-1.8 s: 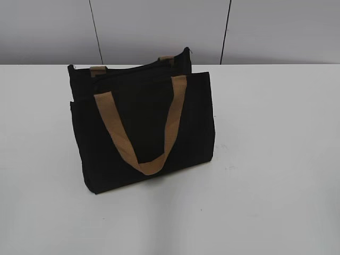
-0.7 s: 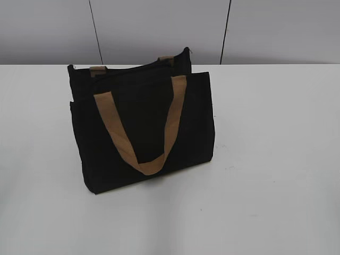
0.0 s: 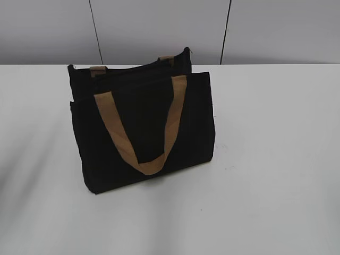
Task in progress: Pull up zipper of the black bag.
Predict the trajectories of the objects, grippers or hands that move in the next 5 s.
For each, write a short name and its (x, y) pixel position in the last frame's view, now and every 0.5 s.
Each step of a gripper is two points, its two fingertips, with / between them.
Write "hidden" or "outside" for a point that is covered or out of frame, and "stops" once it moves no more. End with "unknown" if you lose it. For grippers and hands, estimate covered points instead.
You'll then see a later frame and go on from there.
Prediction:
metal zipper pull with ring: hidden hidden hidden hidden hidden hidden hidden hidden (58, 73) (71, 81) (74, 79)
robot's left gripper: outside (7, 78)/(31, 83) (54, 126)/(73, 134) (75, 140)/(91, 150) (76, 134)/(90, 143) (79, 131)/(93, 139) (83, 135)/(94, 141) (87, 140)/(88, 140) (66, 96)/(66, 96) (43, 63)/(44, 64) (42, 56)/(43, 56)

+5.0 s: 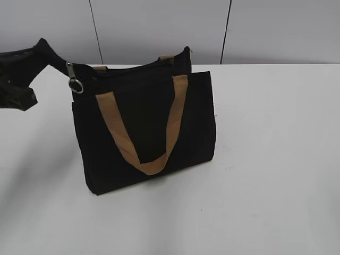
robot's left gripper: (42, 56)/(43, 56) (46, 47)/(47, 47) (50, 51)/(51, 52) (50, 55)/(51, 55) stops
robot's right gripper: outside outside (322, 178)/(333, 161) (199, 130)/(206, 113) (123, 86)/(130, 72) (87, 91)/(95, 78) (84, 88)/(94, 77) (84, 87)/(94, 76) (82, 86)/(93, 75) (80, 91)/(89, 82) (79, 89)/(83, 87)

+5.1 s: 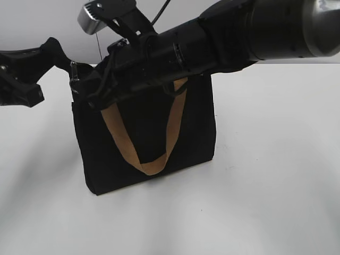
metal zipper pull with ring: (75, 78) (67, 79) (65, 80) (93, 69) (139, 63) (175, 62) (181, 65) (175, 69) stops
robot's left gripper: (50, 55)/(51, 55) (45, 99)/(45, 99) (41, 110)/(42, 111) (38, 119)/(38, 119) (37, 120)/(38, 120) (36, 122)/(37, 122) (33, 124)/(34, 124) (1, 133)/(27, 134) outside outside outside
robot's right gripper: (81, 88)/(81, 88) (80, 85)/(80, 85) (73, 80)/(73, 80) (105, 65)/(105, 65) (151, 56)/(151, 56) (197, 60)/(197, 60) (197, 61)/(202, 61) (215, 66)/(229, 61) (242, 101)/(257, 91) (323, 130)/outside outside

